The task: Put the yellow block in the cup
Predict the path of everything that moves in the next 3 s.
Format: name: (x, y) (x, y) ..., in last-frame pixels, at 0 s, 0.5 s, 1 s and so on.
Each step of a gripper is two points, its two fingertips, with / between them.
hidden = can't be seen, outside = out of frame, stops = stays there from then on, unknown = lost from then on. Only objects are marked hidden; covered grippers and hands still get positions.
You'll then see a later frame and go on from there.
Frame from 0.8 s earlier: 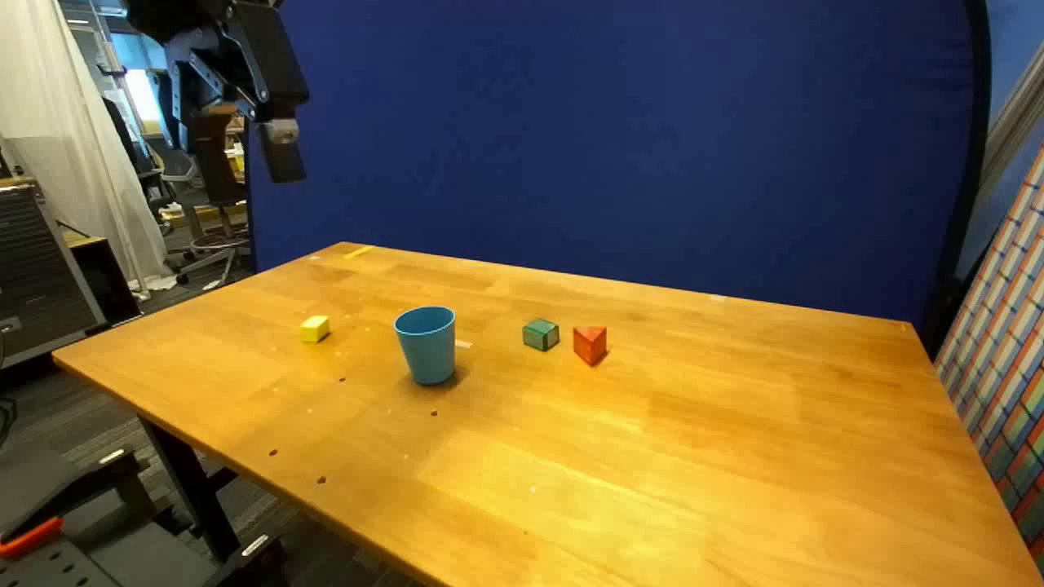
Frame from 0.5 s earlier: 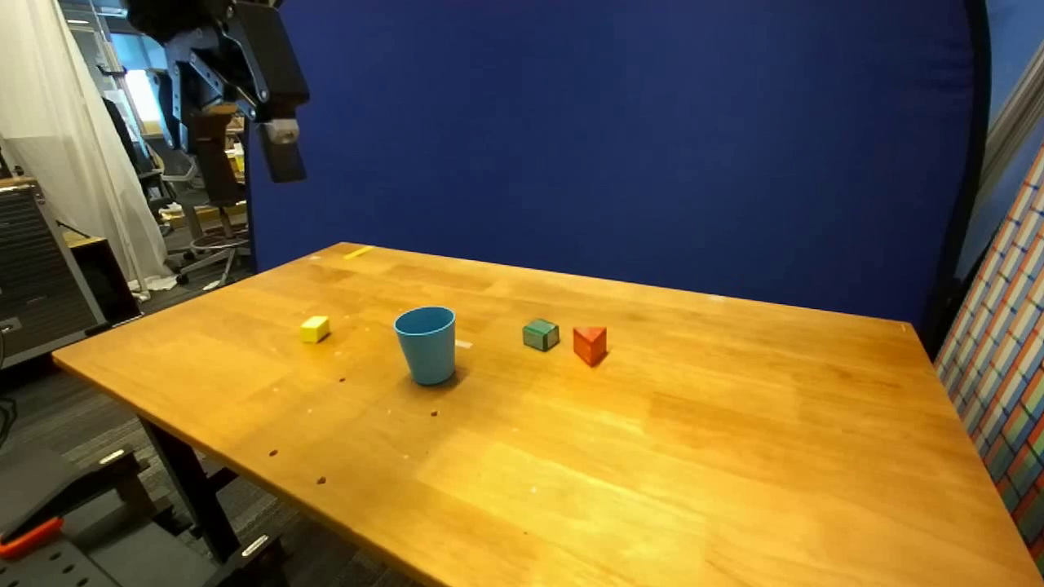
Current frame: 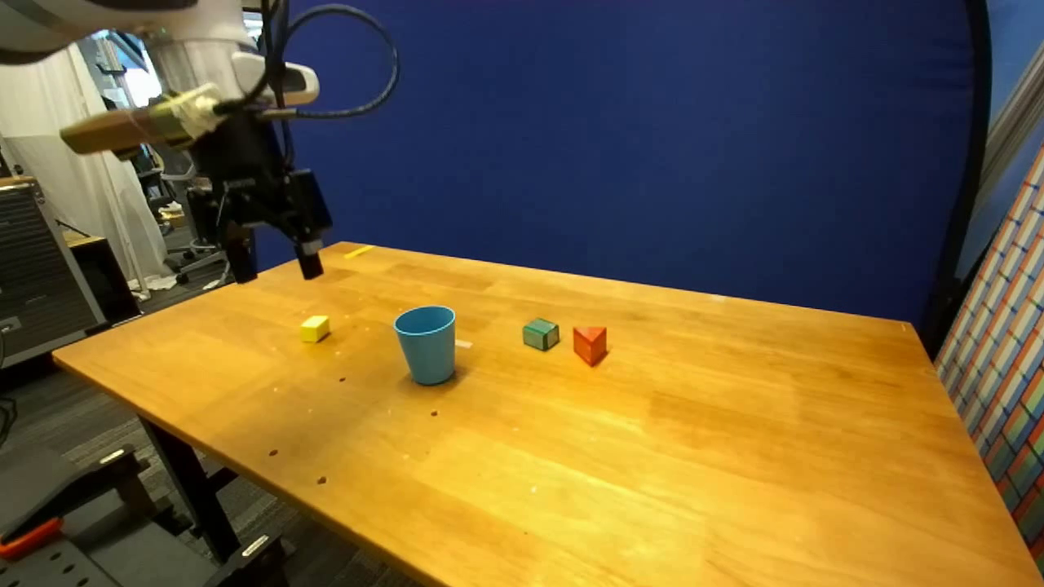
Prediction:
yellow block: (315, 329) (315, 329) (315, 329) (315, 329) (325, 324) (367, 299) (403, 276)
gripper: (314, 275)/(251, 280) (312, 316)/(253, 317) (335, 336)/(283, 337) (333, 335)/(297, 335) (329, 339)/(310, 339) (383, 305)/(366, 306) (417, 294)/(400, 294)

